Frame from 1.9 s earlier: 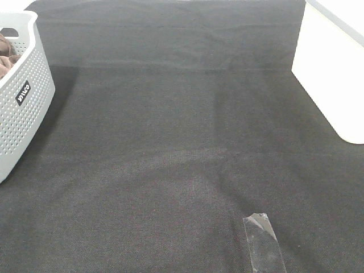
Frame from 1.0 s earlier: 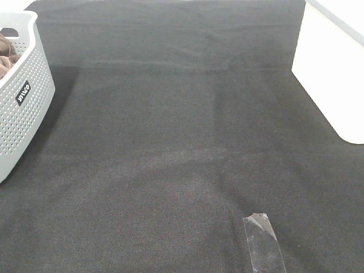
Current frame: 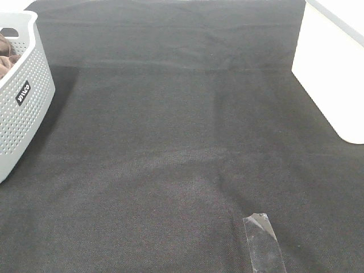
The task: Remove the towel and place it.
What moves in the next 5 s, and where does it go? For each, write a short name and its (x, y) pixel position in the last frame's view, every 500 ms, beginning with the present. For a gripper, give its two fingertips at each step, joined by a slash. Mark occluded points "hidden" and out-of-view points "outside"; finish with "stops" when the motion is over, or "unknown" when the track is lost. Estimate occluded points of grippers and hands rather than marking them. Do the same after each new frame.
brown towel: (6, 58) (6, 58) (6, 58) (6, 58) (6, 58) (6, 58) (6, 58) (6, 58) (6, 57) (6, 56) (11, 44)

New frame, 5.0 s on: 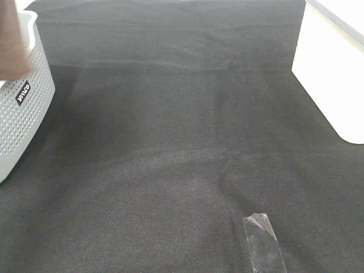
brown towel: (11, 44) (79, 34) (92, 48) (103, 47) (113, 45) (121, 45) (120, 46) (127, 47) (159, 50) (207, 57) (195, 58)
right gripper: outside outside (259, 73)/(288, 39) (224, 76)/(252, 49) (189, 78)/(215, 60) (164, 81)/(187, 69) (179, 80)/(188, 72) (211, 65)/(212, 60) (252, 37)/(254, 32) outside outside

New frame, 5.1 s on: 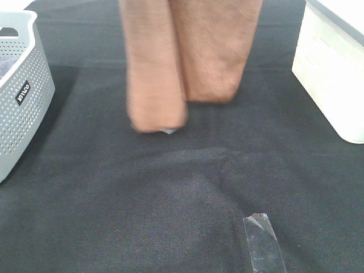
brown towel: (184, 57) (173, 53) (160, 41) (165, 34) (176, 38) (180, 41) (179, 40) (180, 55) (179, 106) (179, 157) (178, 183)

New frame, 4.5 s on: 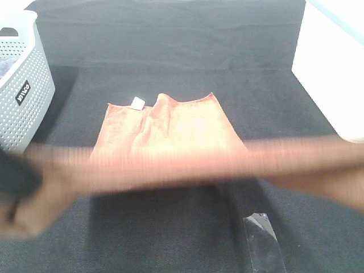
brown towel: (179, 160) (177, 185) (175, 201) (172, 202) stops

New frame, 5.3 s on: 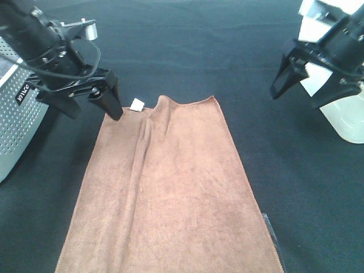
brown towel: (171, 202) (171, 202) (171, 202) (171, 202) (171, 202) (171, 202) (170, 201) (170, 200) (170, 199) (172, 190) (177, 176)
left gripper: (76, 118)/(118, 119) (86, 115)/(123, 113) (88, 117)/(119, 111) (97, 117)/(127, 111) (107, 117)/(138, 113) (118, 118)/(149, 115) (117, 119)/(140, 117) (116, 121)/(128, 120) (114, 122)/(117, 122) (117, 97)/(120, 95) (119, 61)/(123, 60)
right gripper: (274, 97)/(313, 106) (254, 92)/(286, 99) (235, 97)/(261, 104) (222, 103)/(247, 109) (208, 104)/(234, 108) (194, 106)/(222, 107) (205, 106)/(224, 107) (217, 106)/(228, 106) (229, 106)/(232, 106) (229, 84)/(231, 83) (233, 51)/(236, 51)

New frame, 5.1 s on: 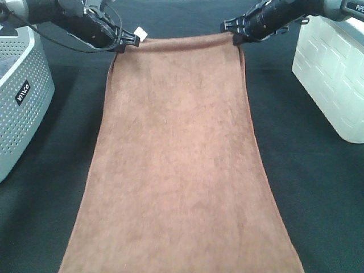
brown towel: (178, 173) (181, 171) (181, 175) (181, 179) stops
left gripper: (119, 52)/(123, 51) (120, 46)/(124, 45) (124, 64)/(128, 61) (125, 76)/(128, 74) (124, 80)/(129, 77) (127, 81)/(134, 70) (126, 78)/(135, 67) (119, 29)/(132, 33) outside outside outside
right gripper: (234, 43)/(238, 43) (235, 43)/(238, 43) (235, 51)/(238, 52) (232, 61)/(235, 62) (230, 63)/(234, 65) (223, 61)/(231, 65) (221, 66)/(229, 71) (224, 24)/(253, 26) outside outside outside

